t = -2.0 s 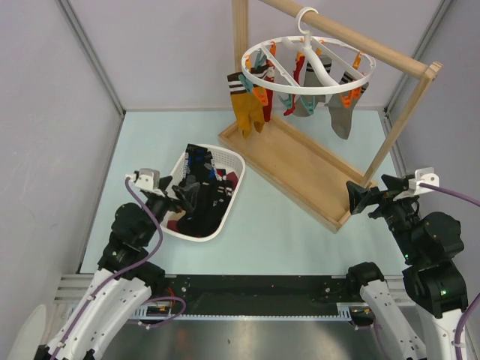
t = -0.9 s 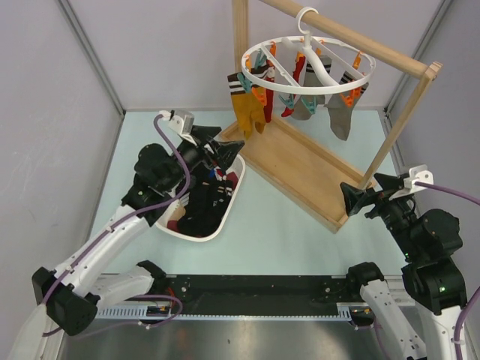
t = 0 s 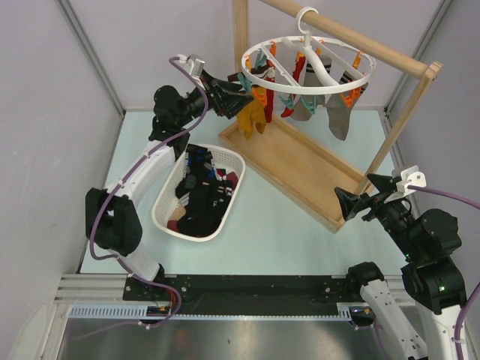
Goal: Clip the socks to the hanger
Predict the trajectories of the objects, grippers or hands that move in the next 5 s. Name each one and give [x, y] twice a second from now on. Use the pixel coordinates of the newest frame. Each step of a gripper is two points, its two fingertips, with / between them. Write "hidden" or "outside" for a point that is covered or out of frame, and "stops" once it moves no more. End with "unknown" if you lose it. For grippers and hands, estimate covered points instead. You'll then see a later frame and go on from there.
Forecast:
white round clip hanger: [308, 65] [308, 65] [308, 65] [307, 66] [306, 64] [312, 60] [310, 57] [309, 56] [307, 57] [307, 59] [308, 60]
robot's left gripper: [241, 86]/[252, 96] [249, 86]/[254, 92] [251, 88]/[252, 90] [256, 94]/[259, 97] [266, 104]/[270, 107] [276, 114]/[280, 118] [278, 117]/[282, 120] [277, 117]/[281, 120] [281, 119]/[285, 122] [281, 120]/[286, 125] [276, 129]/[293, 146]
robot's right gripper: [336, 186]/[367, 173] [336, 187]/[366, 174] [335, 187]/[365, 174] [330, 189]/[359, 173] [310, 157]/[333, 146] [283, 127]/[309, 121] [271, 112]/[296, 110] [270, 110]/[291, 109] [273, 109]/[288, 109] [277, 109]/[283, 109] [281, 100]/[287, 100]

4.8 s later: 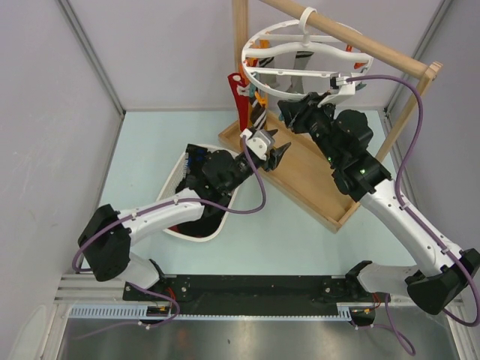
robot's left gripper: [278, 131]/[291, 143] [274, 126]/[292, 143] [275, 107]/[292, 122] [285, 114]/[288, 116] [286, 113]/[289, 116] [286, 114]/[288, 116] [285, 114]/[288, 116] [284, 114]/[289, 118] [272, 120]/[289, 134] [209, 138]/[234, 143] [194, 167]/[214, 167]

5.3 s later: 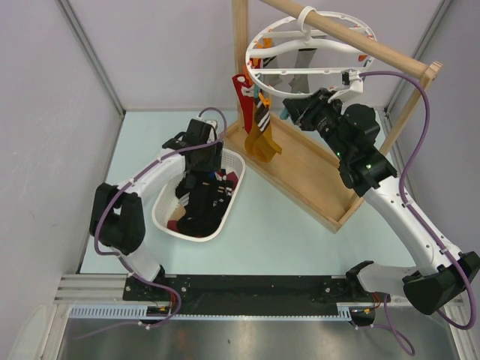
black sock with white stripes: [215, 196] [215, 196] [215, 195] [213, 185] [230, 172] [247, 160] [263, 147] [269, 142] [272, 138] [272, 140] [270, 157]
robot's left gripper: [203, 167]/[219, 169] [214, 178]/[222, 180] [217, 188]/[221, 189] [215, 169]/[215, 169] [208, 154]/[208, 154] [246, 141]/[246, 141] [273, 131]/[273, 131] [280, 130]/[280, 130] [279, 127]/[279, 127] stops

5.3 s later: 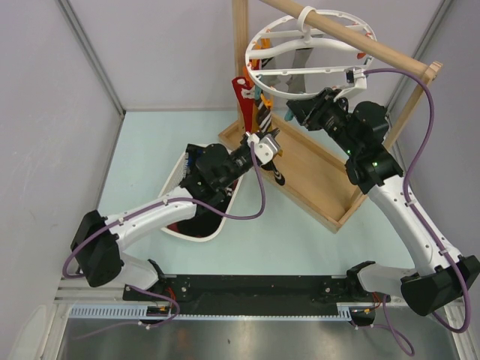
black sock with white stripes: [269, 166] [247, 177] [223, 189] [214, 197] [213, 199] [217, 196] [218, 193] [213, 187] [209, 178] [235, 162] [269, 154]
robot's left gripper: [279, 130]/[279, 130] [248, 137]/[248, 137] [225, 153]/[225, 153] [192, 182]/[197, 182] [202, 183]/[217, 188] [215, 188]/[225, 194] [222, 199]/[224, 200] [218, 191]/[218, 191] [209, 171]/[209, 171] [236, 150]/[236, 150] [279, 136]/[279, 136]
robot's right gripper: [290, 101]/[295, 102] [293, 103]/[298, 103] [295, 103]/[299, 103] [296, 104]/[300, 104] stops

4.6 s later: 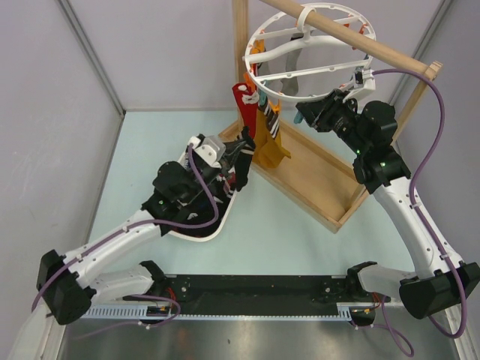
black sock with white stripes: [243, 158] [277, 152] [282, 148] [281, 146] [281, 144] [281, 143] [282, 143] [285, 143] [285, 145] [279, 144] [272, 143]
robot's left gripper: [246, 141]/[246, 141] [285, 135]/[285, 135] [288, 125]/[288, 125] [287, 121]/[287, 121] [288, 118]/[288, 118] [290, 120]/[290, 120] [290, 115]/[290, 115] [292, 116]/[292, 116] [293, 117]/[293, 117] [291, 115]/[291, 115] [277, 110]/[277, 110]
robot's right gripper: [300, 104]/[304, 104] [299, 102]/[303, 102] [299, 102]/[303, 102] [299, 102]/[303, 102] [299, 102]/[303, 102] [298, 102]/[303, 102] [297, 103]/[301, 103] [297, 105]/[302, 105] [298, 104]/[302, 104] [296, 105]/[313, 103] [310, 113]/[331, 107]

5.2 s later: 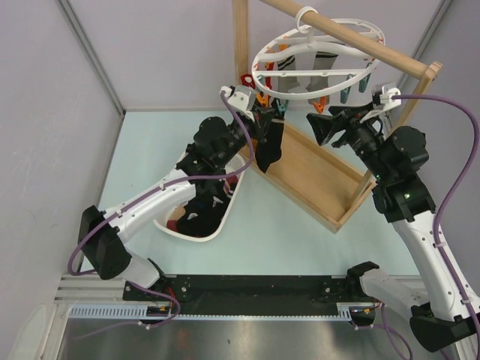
black sock with white stripes: [269, 143] [264, 143] [263, 142] [263, 142] [279, 145] [274, 139] stops
robot's left gripper: [275, 109]/[275, 109] [269, 107]/[269, 107] [267, 107]/[267, 107] [264, 107]/[268, 109] [254, 108]/[272, 122] [283, 112]/[300, 131] [265, 117]/[286, 136] [213, 149]/[235, 158] [217, 178]/[234, 181] [226, 183]/[237, 182] [230, 188]/[238, 187]
robot's right gripper: [310, 113]/[331, 107] [305, 108]/[326, 99] [304, 103]/[319, 95] [305, 102]/[314, 97] [297, 103]/[304, 101] [294, 103]/[299, 102] [294, 102]/[299, 102] [294, 103]/[298, 103] [297, 104]/[302, 104] stops

